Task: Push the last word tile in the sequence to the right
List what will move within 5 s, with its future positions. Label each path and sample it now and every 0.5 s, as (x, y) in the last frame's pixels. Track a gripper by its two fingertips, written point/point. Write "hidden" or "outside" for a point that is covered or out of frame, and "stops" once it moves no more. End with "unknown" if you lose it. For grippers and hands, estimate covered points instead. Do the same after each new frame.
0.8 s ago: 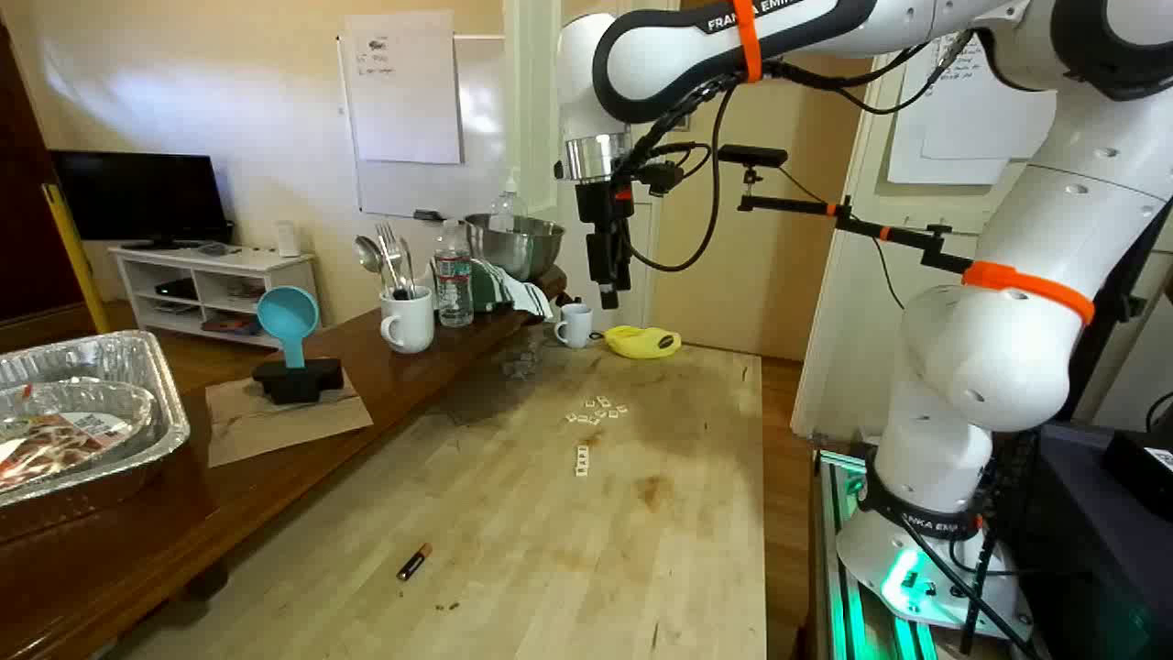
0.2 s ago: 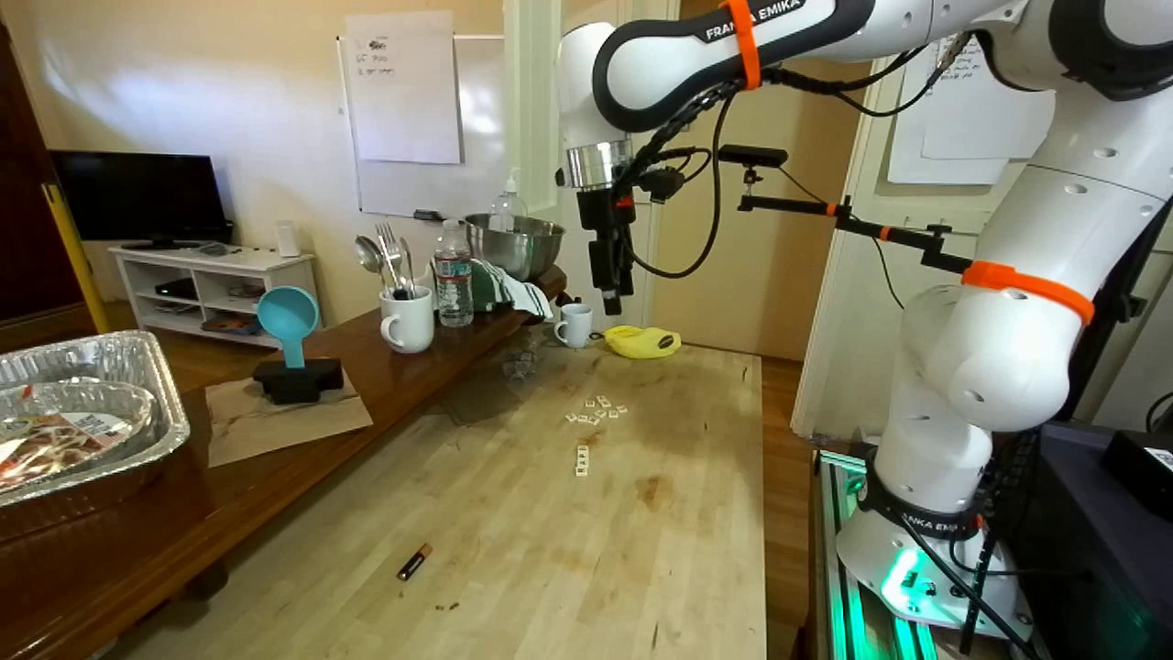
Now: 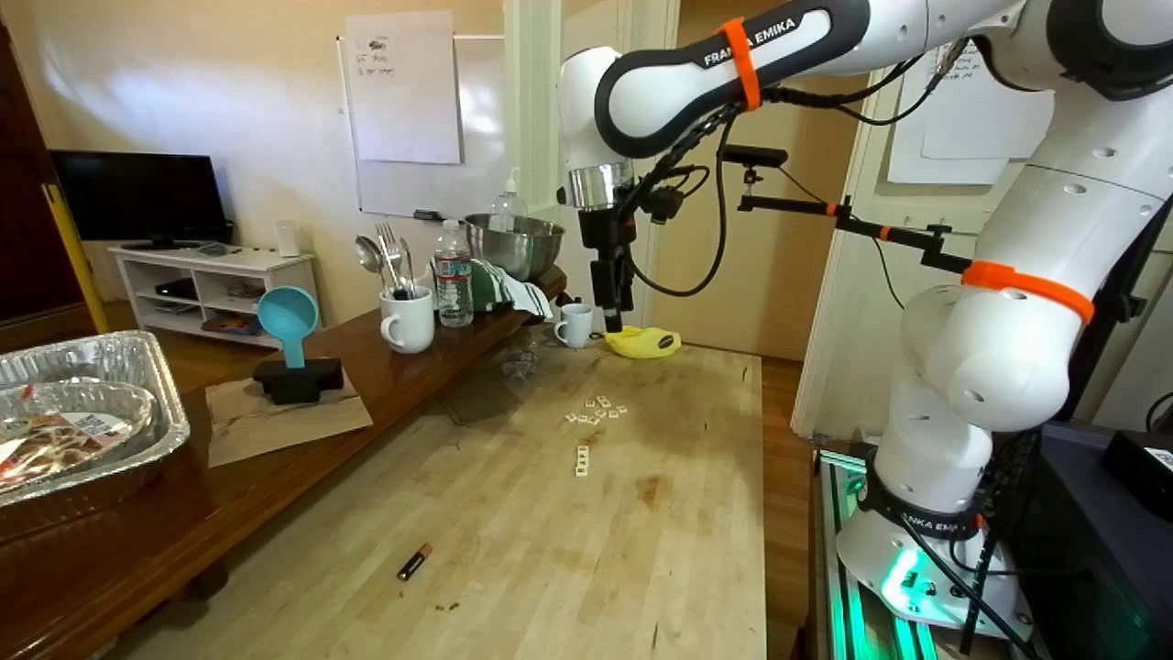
gripper: (627, 311)/(617, 331) (610, 353)/(608, 376) (618, 375)/(617, 401) (612, 378)/(611, 405) (600, 406)/(599, 425) (592, 427)/(591, 428) (589, 440)/(589, 440) (582, 445)/(582, 446) (581, 440)/(581, 440) (603, 402)/(603, 403) (588, 416)/(588, 416)

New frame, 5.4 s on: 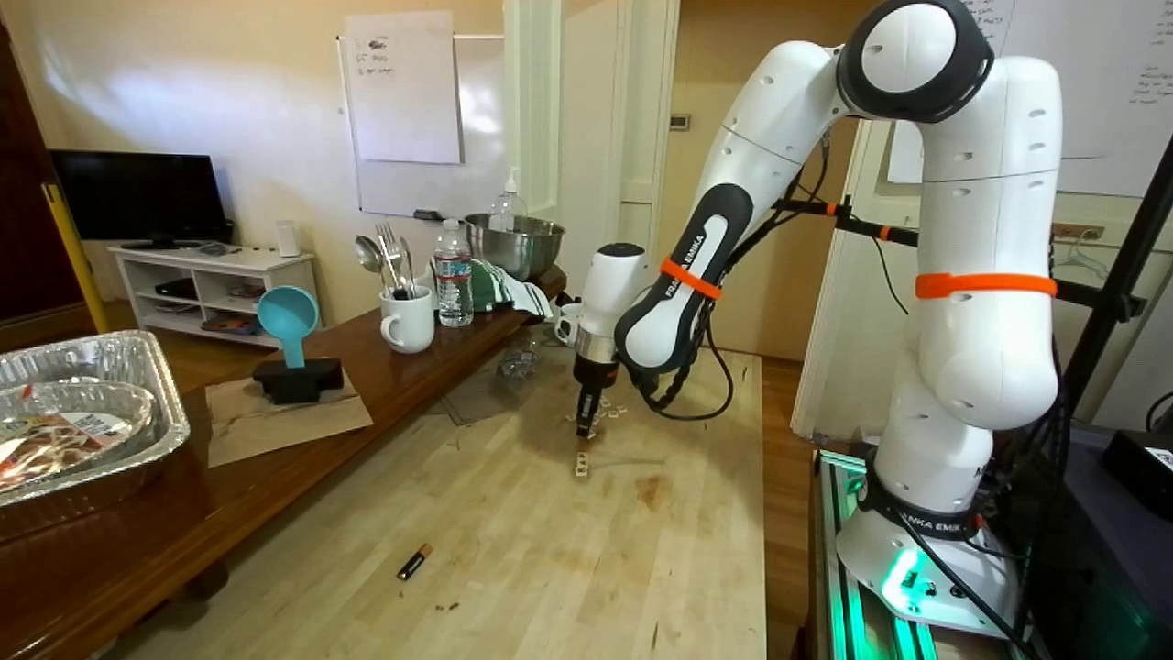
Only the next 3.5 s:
gripper: (582, 434)/(582, 434) (586, 433)/(586, 433) (588, 429)/(588, 429) (591, 419)/(591, 419) (584, 422)/(584, 422) (583, 441)/(582, 446) (585, 438)/(581, 462) (585, 426)/(582, 457)

